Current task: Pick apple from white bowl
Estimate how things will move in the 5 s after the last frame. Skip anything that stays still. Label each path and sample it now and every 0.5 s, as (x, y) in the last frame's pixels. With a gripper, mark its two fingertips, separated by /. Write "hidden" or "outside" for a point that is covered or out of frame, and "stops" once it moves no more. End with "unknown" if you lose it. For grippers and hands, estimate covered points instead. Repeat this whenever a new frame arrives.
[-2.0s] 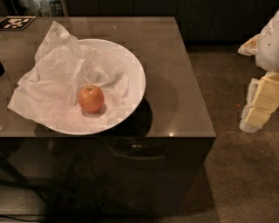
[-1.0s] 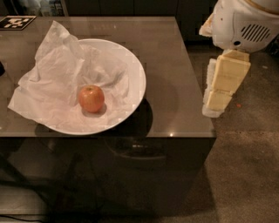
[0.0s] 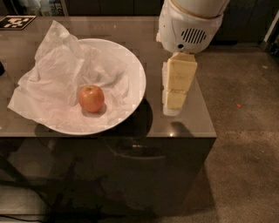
robot gripper: (171, 112)/(159, 39) (155, 103)/(144, 36) (130, 95)/(121, 37) (122, 98)/(115, 42) (109, 106)/(103, 53) (103, 114)/(102, 62) (101, 115)/(101, 64) (97, 114)/(98, 65) (96, 115)/(97, 70) (95, 116)/(96, 76) (95, 115)/(96, 84)

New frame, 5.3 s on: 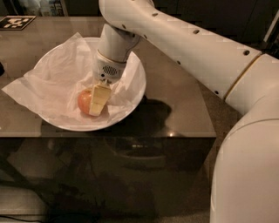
red apple: (91, 102) (91, 100) (92, 96) (93, 93) (94, 85) (94, 77) (96, 81) (99, 86) (99, 92) (98, 97) (97, 98)
white crumpled paper: (76, 85) (75, 84) (71, 81) (68, 80) (66, 74) (65, 68) (68, 72) (72, 77) (75, 81) (77, 83) (78, 83)
robot gripper: (94, 114)/(95, 89) (95, 113)/(96, 87) (97, 109)/(99, 83) (98, 107)/(99, 80) (98, 99)/(100, 71) (99, 92)/(100, 64) (101, 95)/(102, 68) (103, 100)/(104, 73) (103, 106)/(103, 80) (102, 110)/(102, 85) (102, 112)/(102, 86)

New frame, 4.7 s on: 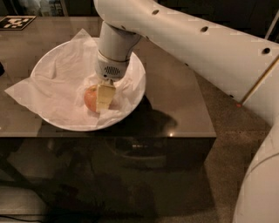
red apple: (97, 98) (97, 98) (99, 97) (101, 96) (103, 95) (103, 95) (103, 96) (103, 97) (102, 100) (102, 103) (101, 105)
robot gripper: (102, 112)/(102, 86) (102, 112)/(102, 86) (102, 114)/(102, 83) (102, 116)/(102, 78) (102, 119)/(102, 72) (94, 124)/(95, 75) (92, 127)/(95, 78) (92, 124)/(95, 81) (92, 118)/(95, 91) (93, 118)/(95, 94) (92, 117)/(94, 95)

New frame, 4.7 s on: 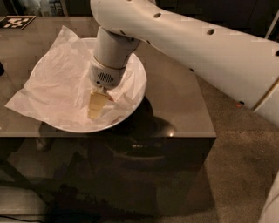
red apple: (102, 104) (101, 106) (95, 106) (89, 103) (87, 98) stops
robot gripper: (93, 118)/(95, 95) (92, 117)/(94, 95) (88, 114)/(90, 95) (83, 106)/(85, 92) (82, 88)/(83, 84) (81, 88)/(82, 84) (81, 88)/(82, 84) (81, 94)/(82, 76) (80, 110)/(82, 56) (79, 112)/(81, 57) (78, 113)/(82, 60)

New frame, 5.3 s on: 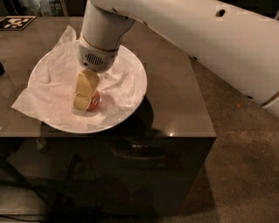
robot gripper: (78, 113)/(83, 61) (79, 115)/(85, 67) (80, 112)/(85, 72) (85, 102)/(87, 88) (87, 97)/(88, 93) (86, 98)/(87, 93) (86, 98)/(87, 93) (84, 102)/(86, 86) (77, 116)/(85, 65) (79, 113)/(85, 70) (79, 112)/(85, 72)

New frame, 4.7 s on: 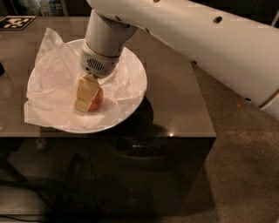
red apple: (91, 98) (91, 98) (91, 98) (91, 98) (91, 98) (91, 98) (91, 98) (89, 100) (88, 102) (87, 101) (81, 91)
white crumpled paper: (74, 85) (74, 85) (74, 85) (74, 85) (74, 85) (74, 85) (74, 85) (73, 86) (73, 86) (71, 86) (61, 82)
robot gripper: (79, 112)/(85, 72) (79, 112)/(85, 72) (79, 112)/(85, 72) (80, 113)/(86, 70) (80, 114)/(87, 68) (80, 116)/(88, 68) (79, 120)/(88, 74) (82, 116)/(88, 84) (83, 114)/(88, 90) (82, 113)/(88, 89) (75, 103)/(82, 78)

